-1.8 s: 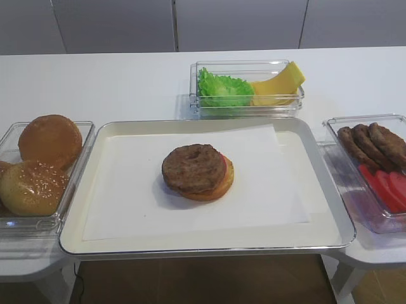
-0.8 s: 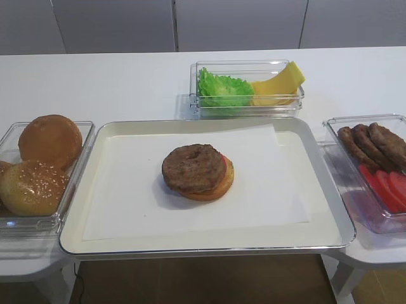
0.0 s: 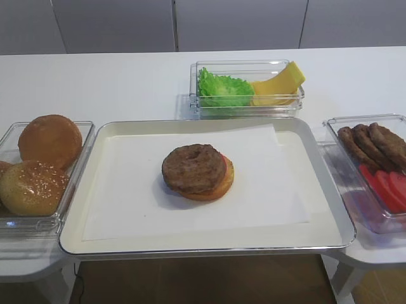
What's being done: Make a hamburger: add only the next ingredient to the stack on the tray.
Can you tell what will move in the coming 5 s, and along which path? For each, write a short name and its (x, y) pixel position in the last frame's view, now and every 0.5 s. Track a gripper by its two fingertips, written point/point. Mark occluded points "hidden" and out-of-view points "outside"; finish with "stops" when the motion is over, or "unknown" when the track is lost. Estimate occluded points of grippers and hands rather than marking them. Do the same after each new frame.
yellow cheese slice: (285, 84) (285, 84) (285, 84) (285, 84) (285, 84) (285, 84) (285, 84) (285, 84) (296, 66) (304, 53) (286, 72)
robot's right gripper: outside outside (405, 56)/outside (324, 50)/(351, 55) (297, 71)/(319, 75) (294, 79)/(308, 82) (297, 77)/(304, 79) (299, 80)/(301, 80) (303, 63)/(305, 63) (320, 22)/(322, 23) (303, 50)/(306, 50)

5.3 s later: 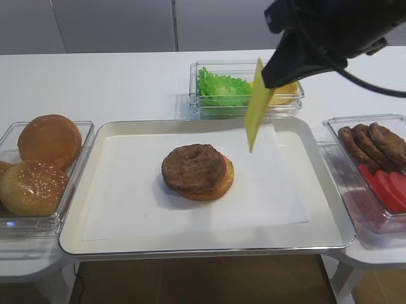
yellow cheese slice: (258, 105) (184, 134) (166, 157) (179, 163) (185, 167) (190, 167) (193, 168) stops
robot's right gripper: (267, 80)/(269, 80) (175, 114)/(178, 114) (173, 140)/(175, 140) (203, 142)/(205, 142) (210, 154)/(213, 154) (219, 155)/(221, 154) (220, 153)/(235, 147) (231, 147)/(267, 131) (327, 106)/(364, 99) outside outside

